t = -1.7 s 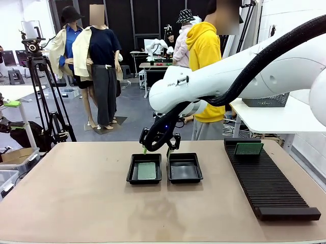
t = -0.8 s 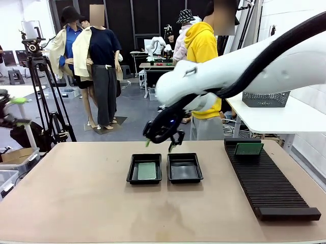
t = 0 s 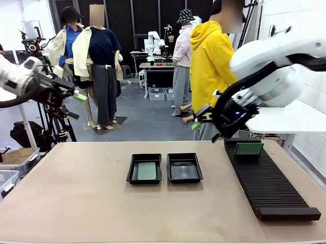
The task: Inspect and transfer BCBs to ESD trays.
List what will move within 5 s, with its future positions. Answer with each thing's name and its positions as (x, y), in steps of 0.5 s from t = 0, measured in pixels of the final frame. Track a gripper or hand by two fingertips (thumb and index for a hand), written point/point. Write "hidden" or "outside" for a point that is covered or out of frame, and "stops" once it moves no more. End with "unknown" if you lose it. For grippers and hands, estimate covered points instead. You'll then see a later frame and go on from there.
green circuit board: hidden hidden (267, 73) (263, 63) (264, 62) (264, 62) (268, 63) (272, 64) stops
hand on the left: outside outside outside (261, 62)/(265, 64) (260, 61)/(265, 63) (260, 61)/(265, 63) (265, 62)/(269, 64) (268, 62)/(273, 65) (268, 62)/(274, 64) (267, 60)/(271, 62) (266, 63)/(271, 65)
hand on the right: outside outside (270, 71)/(273, 74) (266, 61)/(269, 63) (266, 62)/(268, 65) (266, 63)/(268, 65) (270, 64)/(273, 66) (274, 64)/(277, 67) (275, 64)/(278, 67) (273, 64)/(277, 68) (273, 62)/(276, 65)
robot's left gripper: (86, 100)/(79, 117) (114, 109)/(99, 122) (125, 129)/(106, 138) (135, 146)/(115, 151) (138, 152)/(117, 158) (141, 160)/(121, 165) (142, 166)/(123, 170) (144, 167)/(125, 171) (141, 169)/(127, 172) (138, 171)/(132, 172) (135, 172)/(135, 172)
robot's right gripper: (211, 142)/(193, 130) (236, 135)/(223, 119) (248, 138)/(241, 119) (258, 141)/(255, 120) stops

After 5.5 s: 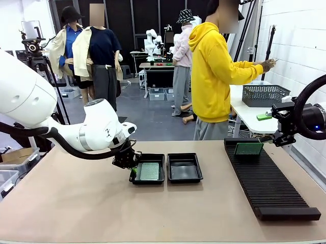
black plastic tray: (147, 169) (145, 169) (132, 167) (116, 168) (97, 172) (80, 172) (65, 172) (57, 171) (53, 172) (50, 173) (50, 173)
green circuit board: (150, 171) (147, 171) (134, 170) (119, 171) (100, 175) (84, 175) (69, 175) (61, 175) (58, 176) (55, 176) (55, 176)
green circuit board: (272, 62) (274, 61) (273, 61) (272, 61) (271, 63) (269, 63) (269, 63) (268, 63) (265, 64) (264, 65) (267, 64)
hand on the left: (266, 62)/(271, 64) (267, 61)/(273, 63) (267, 60)/(273, 63) (267, 60)/(272, 63) (266, 61)/(271, 63) (265, 60)/(270, 63) (265, 61)/(270, 63) (263, 63)/(268, 64) (262, 66)/(267, 69) (262, 69)/(266, 72) (265, 68)/(270, 70)
hand on the right: (273, 59)/(276, 63) (275, 59)/(278, 63) (275, 60)/(279, 62) (274, 61)/(279, 62) (273, 61)/(278, 63) (272, 60)/(276, 62) (271, 60)/(275, 62) (270, 59)/(274, 62) (265, 60)/(269, 61) (262, 60)/(266, 61) (265, 61)/(268, 63)
robot's left gripper: (136, 172)/(135, 172) (133, 172)/(132, 172) (123, 169)/(123, 170) (103, 172)/(102, 173) (84, 174)/(83, 174) (67, 177)/(66, 177) (51, 174)/(50, 174) (43, 174)/(43, 174) (38, 176)/(37, 176) (39, 175)/(34, 176) (39, 163)/(26, 167)

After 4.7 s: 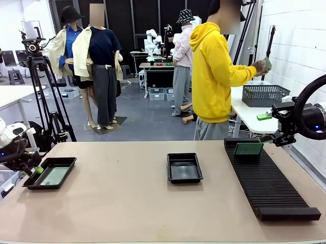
green circuit board: (265, 65) (268, 64) (269, 65) (269, 65) (270, 68) (271, 69) (271, 70) (271, 71) (267, 67) (263, 70) (258, 75)
hand on the left: (264, 69)/(268, 71) (266, 67)/(270, 70) (266, 66)/(270, 69) (266, 65)/(268, 62) (264, 67)/(266, 65) (263, 67)/(266, 67) (263, 67)/(266, 68) (263, 66)/(267, 68) (262, 63)/(266, 65) (260, 66)/(263, 68) (255, 73)/(259, 76)
hand on the right: (262, 60)/(266, 63) (267, 62)/(270, 64) (269, 62)/(272, 64) (271, 65)/(275, 66) (272, 69)/(276, 70) (272, 70)/(277, 71) (272, 69)/(278, 71) (272, 69)/(280, 71) (269, 65)/(273, 67) (265, 67)/(267, 69) (260, 73)/(263, 76)
robot's left gripper: (40, 173)/(32, 175) (38, 156)/(21, 161) (38, 152)/(19, 157) (38, 153)/(19, 158) (38, 153)/(19, 158) (40, 151)/(22, 157) (38, 134)/(24, 145) (31, 117)/(26, 134) (28, 113)/(29, 133) stops

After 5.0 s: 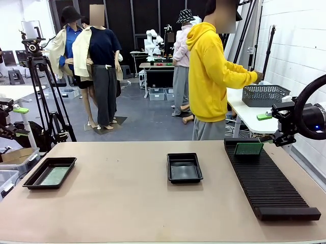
hand on the left: (255, 73)/(259, 76) (254, 74)/(257, 77) outside (223, 116)/(222, 120) (222, 116)/(221, 120) (224, 116)/(223, 120) outside outside outside outside outside
hand on the right: (260, 73)/(263, 76) (258, 74)/(261, 76) (235, 94)/(236, 97) (207, 124)/(204, 128) (205, 124)/(202, 127) (210, 124)/(207, 128) (218, 125)/(215, 129) (220, 126)/(217, 130) stops
robot's right gripper: (260, 141)/(258, 119) (260, 140)/(258, 119) (262, 129)/(257, 109) (266, 122)/(255, 111) (262, 123)/(256, 122) (256, 119)/(255, 125) (251, 125)/(255, 133) (253, 130)/(258, 138) (251, 137)/(256, 145) (249, 140)/(254, 149) (248, 141)/(254, 149)

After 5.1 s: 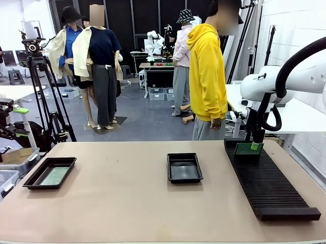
green circuit board: (249, 149) (249, 149) (249, 149) (248, 149) (248, 148) (248, 148) (248, 148) (248, 145) (247, 138) (246, 132) (225, 134)
robot's right gripper: (248, 141)/(254, 149) (247, 140)/(253, 149) (247, 140)/(253, 148) (248, 144)/(251, 148) (249, 146)/(249, 147) (249, 146)/(249, 146) (249, 146)/(249, 146) (249, 144)/(249, 144) (250, 135)/(251, 135) (246, 129)/(246, 129) (225, 131)/(225, 131)

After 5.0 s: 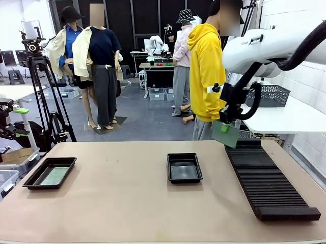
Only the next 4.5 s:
green circuit board: (225, 134) (198, 138) (181, 142) (176, 149) (176, 154) (178, 159) (178, 161) (178, 162) (179, 165) (182, 166)
robot's right gripper: (225, 131)/(225, 131) (198, 135)/(198, 135) (182, 138)/(182, 138) (177, 146)/(176, 146) (177, 153)/(177, 152) (179, 157)/(179, 157) (179, 157)/(179, 157) (179, 157)/(179, 157) (181, 157)/(177, 156) (189, 157)/(176, 153)

